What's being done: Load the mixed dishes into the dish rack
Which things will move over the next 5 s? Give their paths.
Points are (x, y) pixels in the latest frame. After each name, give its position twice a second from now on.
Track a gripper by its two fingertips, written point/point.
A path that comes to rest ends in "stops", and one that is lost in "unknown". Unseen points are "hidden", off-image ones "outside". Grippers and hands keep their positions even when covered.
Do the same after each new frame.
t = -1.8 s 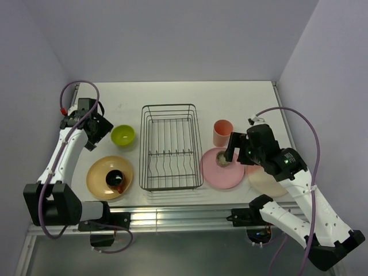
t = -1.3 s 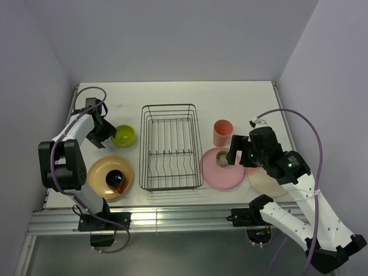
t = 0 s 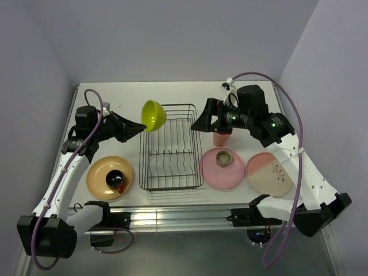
lime green bowl: (154, 116) (165, 116) (167, 115) (168, 115) (169, 117) (172, 117) (180, 116) (179, 119) (178, 121) (178, 123) (179, 127)
robot's left gripper: (145, 126)/(145, 126) (156, 127)/(156, 127) (159, 127)/(159, 127) (161, 127)/(161, 127) (161, 127)/(161, 126) (149, 139)/(155, 120) (133, 149)/(143, 131) (130, 153)/(143, 136) (129, 154)/(142, 137) (127, 156)/(141, 140) (119, 163)/(134, 146)
robot's right gripper: (192, 127)/(207, 129) (172, 115)/(187, 116) (165, 113)/(181, 115) (166, 115)/(181, 116) (166, 114)/(179, 116) (168, 113)/(183, 113) (179, 115)/(193, 112) (167, 122)/(179, 115) (170, 123)/(180, 115) (175, 130)/(183, 121) (169, 134)/(179, 124)

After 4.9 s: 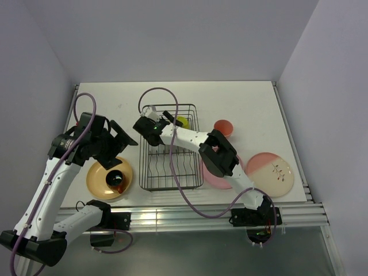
red mug with black interior: (116, 180) (116, 180) (116, 180) (116, 177) (121, 162) (125, 147) (136, 134) (142, 124) stops
robot's left gripper: (121, 161)/(136, 144) (112, 169)/(128, 151) (104, 179)/(119, 163) (115, 175)/(126, 165) (121, 175)/(121, 175) (116, 142)/(117, 141) (142, 131)/(142, 130) (137, 112)/(137, 112) (137, 111)/(136, 111) (139, 112)/(138, 111) (141, 116)/(135, 111)
robot's right gripper: (172, 133)/(181, 123) (159, 138)/(172, 127) (167, 124)/(187, 116) (191, 131)/(211, 125) (207, 128)/(229, 125) (192, 129)/(213, 127) (172, 134)/(183, 138) (158, 141)/(165, 145) (150, 136)/(154, 141) (143, 136)/(145, 138) (143, 135)/(145, 136)

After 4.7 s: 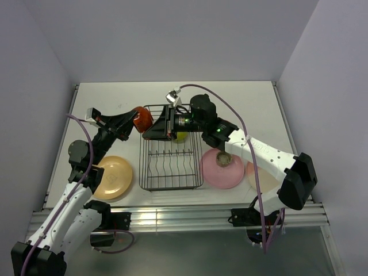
red mug with black interior: (143, 120) (146, 124) (157, 123) (161, 123) (155, 125) (157, 127) (158, 127) (158, 127) hidden (158, 127) (158, 127)
robot's left gripper: (137, 111)/(137, 111) (146, 130)/(135, 114) (139, 149)/(142, 127) (133, 155)/(137, 134) (128, 137)/(137, 119) (128, 136)/(140, 120) (129, 137)/(142, 121) (134, 142)/(146, 128) (171, 140)/(188, 131) (194, 133)/(210, 128) (201, 133)/(216, 130)
robot's right gripper: (143, 136)/(144, 137) (148, 138)/(150, 138) (161, 140)/(163, 140) (163, 131)/(166, 131) (155, 133)/(158, 132) (159, 137)/(162, 137) (153, 138)/(168, 134) (160, 120)/(178, 118) (217, 145)/(234, 148) (232, 143)/(246, 151) (232, 150)/(244, 159)

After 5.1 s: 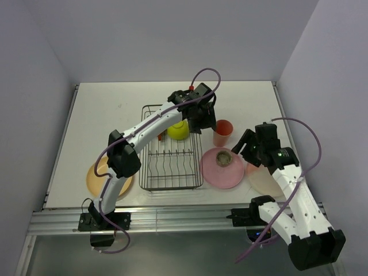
tall pink cup: (223, 133) (223, 133) (221, 133) (221, 120) (201, 101) (196, 108) (191, 108) (182, 106) (173, 109) (168, 109) (162, 124)
robot's left gripper: (201, 133)/(215, 130) (207, 133)/(219, 129) (212, 137)/(218, 135) (213, 126)/(214, 125) (193, 109)/(193, 109) (188, 116)/(188, 115) (184, 116)/(184, 115) (177, 114)/(176, 113) (172, 119)/(170, 109) (114, 134)/(125, 117) (106, 144)/(119, 126)
robot's right gripper: (233, 150)/(246, 158) (237, 152)/(250, 160) (239, 151)/(252, 159) (232, 139)/(247, 147) (212, 124)/(220, 133) (203, 106)/(205, 117) (198, 97)/(197, 107) (194, 98)/(192, 108) (183, 100)/(184, 110) (171, 101)/(180, 108) (155, 118)/(170, 119)

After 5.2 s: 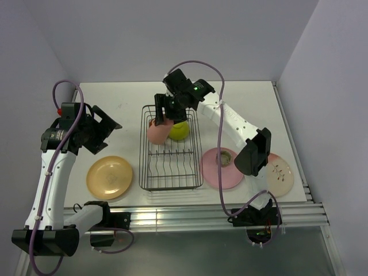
small speckled beige cup: (224, 158) (224, 158) (224, 158) hidden hidden hidden hidden (224, 158) (222, 154) (216, 142) (209, 134)
robot's left gripper: (107, 144)/(120, 126) (109, 144)/(122, 127) (109, 144)/(123, 127) (110, 145)/(123, 128) (111, 147)/(124, 130) (110, 142)/(124, 125) (143, 146)/(160, 134) (165, 143)/(184, 134) (165, 144)/(185, 136) (174, 142)/(193, 136) (180, 142)/(198, 138)
robot's right gripper: (156, 125)/(170, 124) (152, 133)/(166, 131) (155, 131)/(169, 128) (154, 131)/(168, 127) (147, 134)/(163, 128) (149, 128)/(168, 122) (219, 132)/(239, 136) (225, 155)/(239, 159) (226, 162)/(231, 164) (223, 144)/(223, 144) (218, 135)/(218, 135)

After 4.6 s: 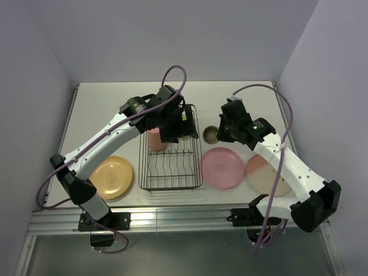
small speckled beige cup: (211, 135) (207, 134) (201, 136) (193, 138) (184, 128) (181, 118) (178, 118) (177, 118) (175, 117) (175, 118) (179, 131)
robot's left gripper: (178, 141)/(197, 136) (180, 142)/(198, 137) (183, 141)/(199, 137) (188, 141)/(189, 141) (179, 135)/(180, 134) (185, 124)/(185, 123) (184, 127)/(184, 126) (183, 125)/(182, 124) (183, 124)/(182, 123) (180, 138)/(174, 120) (137, 147)/(149, 131)
robot's right gripper: (220, 136)/(220, 136) (216, 137)/(216, 137) (207, 136)/(207, 136) (196, 137)/(209, 136) (185, 133)/(201, 134) (178, 122)/(187, 125) (178, 119)/(185, 120) (175, 119)/(179, 119) (174, 117)/(175, 116) (173, 117)/(176, 118) (172, 127)/(185, 127)

